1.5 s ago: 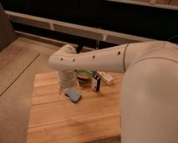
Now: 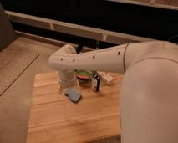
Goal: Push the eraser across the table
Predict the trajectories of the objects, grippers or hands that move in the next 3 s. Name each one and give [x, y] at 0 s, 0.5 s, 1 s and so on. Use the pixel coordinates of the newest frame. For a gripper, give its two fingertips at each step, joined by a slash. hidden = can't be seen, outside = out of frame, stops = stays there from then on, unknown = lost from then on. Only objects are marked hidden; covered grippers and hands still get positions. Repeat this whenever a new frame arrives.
robot's right gripper: [62, 95]/[79, 93] [62, 95]/[79, 92] [63, 82]/[79, 78] [63, 77]/[78, 72] [65, 85]/[80, 79] [66, 88]/[80, 83] [75, 90]/[88, 86]

